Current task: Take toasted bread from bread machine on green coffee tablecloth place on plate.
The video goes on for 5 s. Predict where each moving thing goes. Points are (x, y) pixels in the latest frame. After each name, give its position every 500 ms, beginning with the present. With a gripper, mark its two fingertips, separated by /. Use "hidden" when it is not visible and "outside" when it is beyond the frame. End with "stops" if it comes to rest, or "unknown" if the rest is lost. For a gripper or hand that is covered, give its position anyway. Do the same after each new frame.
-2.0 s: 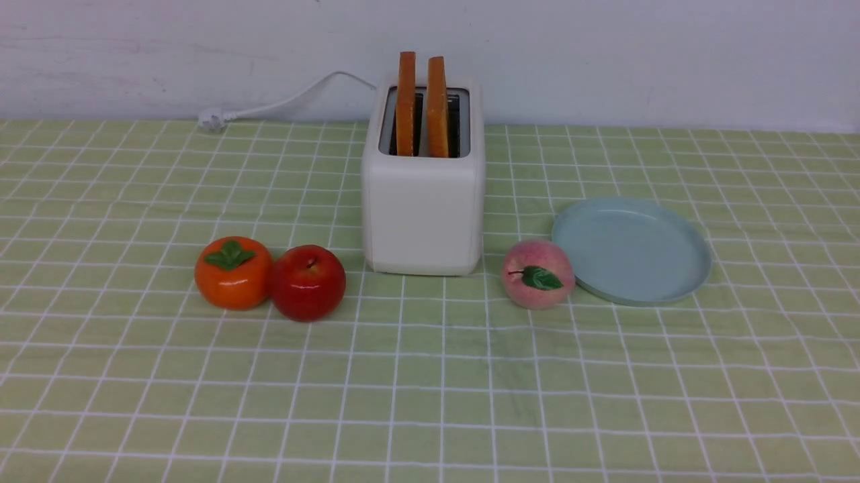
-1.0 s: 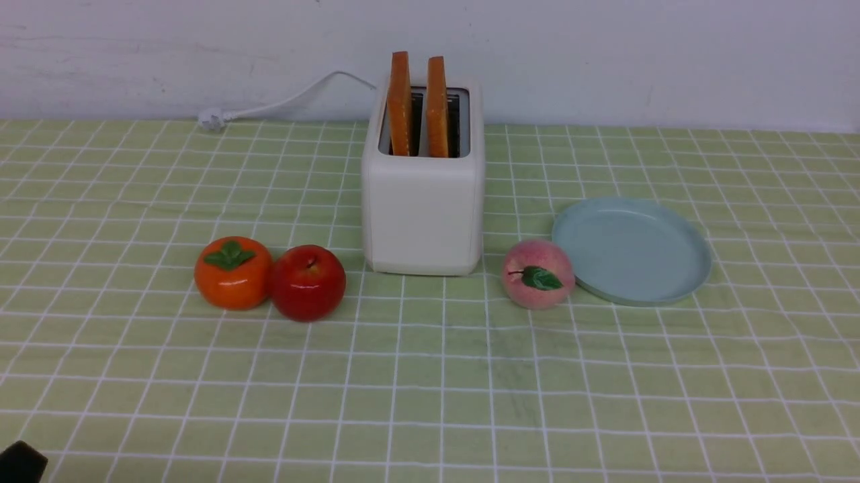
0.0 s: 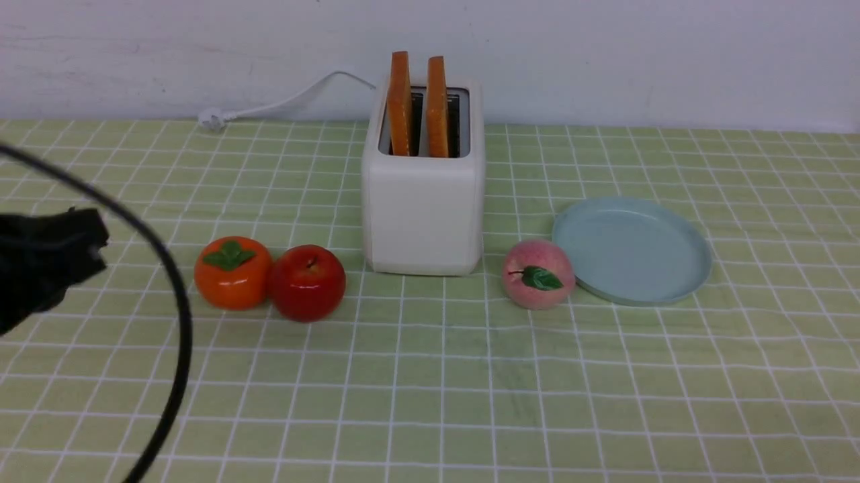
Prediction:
toast slice: (400, 115) (400, 115) (400, 115) (399, 94) (398, 73) (468, 99) (585, 157) (673, 203) (645, 223) (631, 250) (617, 250)
robot's left gripper: (96, 224)/(96, 224) (323, 112)/(326, 111) (360, 103)/(410, 96) (384, 87)/(416, 85) (399, 84)/(411, 84) outside (641, 142)/(656, 143) (675, 164)/(688, 165) (640, 192)/(653, 191) (610, 192)/(663, 187) (646, 81)/(680, 81)

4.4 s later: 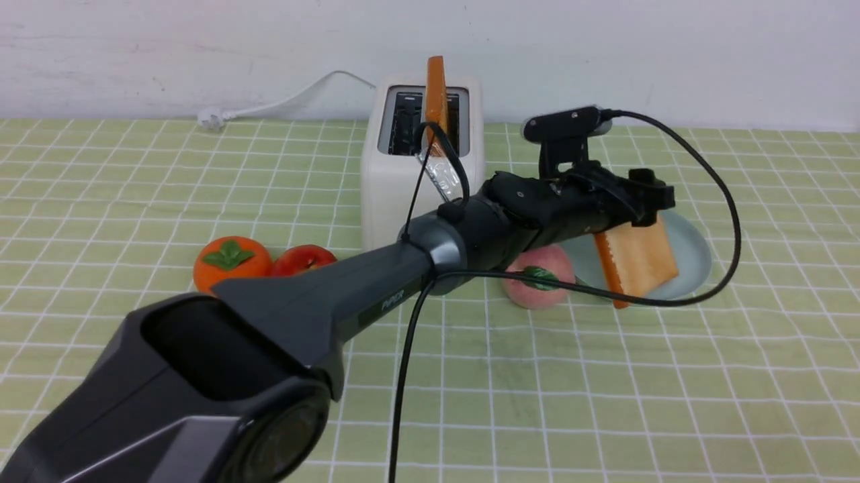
toast slice: (634, 250) (620, 250) (606, 250) stops
toast slice: (437, 118) (437, 118) (437, 118) (437, 118) (438, 118) (440, 117) (442, 116) (481, 75) (648, 3) (689, 174) (676, 209)
robot's left gripper: (615, 195)/(663, 191) (627, 112)/(669, 111) (718, 19)/(718, 19) (412, 158)/(412, 158) (176, 359)/(176, 359) (79, 295)/(79, 295) (21, 237)/(21, 237) (25, 238)/(25, 238) (52, 241)/(52, 241) (108, 281)/(108, 281) (108, 278)/(108, 278)
robot's right gripper: outside outside outside (784, 381)/(787, 381) (511, 168)/(516, 167) (420, 90)/(478, 86) (424, 106)/(453, 100) (434, 66)/(447, 63) outside (675, 144)/(689, 140) (658, 181)/(671, 176)

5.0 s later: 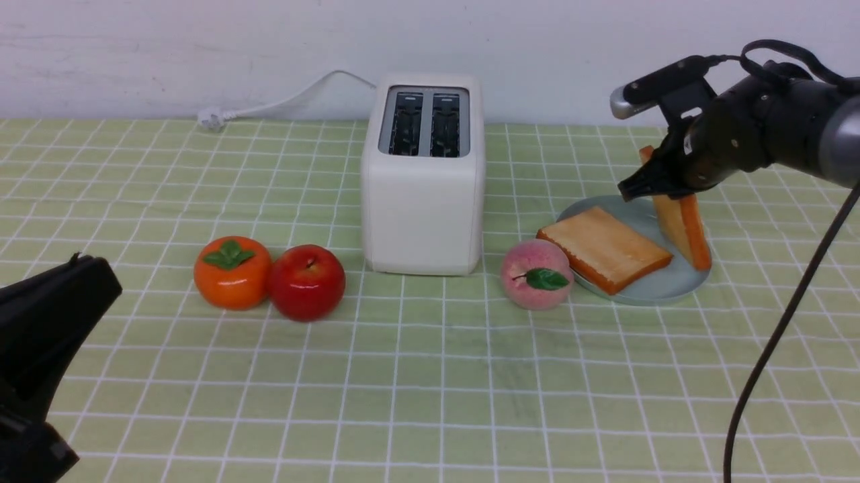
toast slice: (676, 209) (664, 232) (653, 235) (642, 239) stops
robot's left gripper: (108, 278)/(108, 278) (108, 278)/(108, 278) (100, 275)/(100, 275) (108, 285)/(108, 285) (93, 384)/(93, 384) (134, 455)/(134, 455) (133, 454)/(134, 455) (132, 454)/(135, 455) (132, 454)/(135, 455) (161, 474)/(161, 474) (132, 454)/(132, 454)
robot's right gripper: (658, 181)/(671, 176) (625, 193)/(657, 182) (637, 140)/(677, 129) outside outside outside outside outside stops

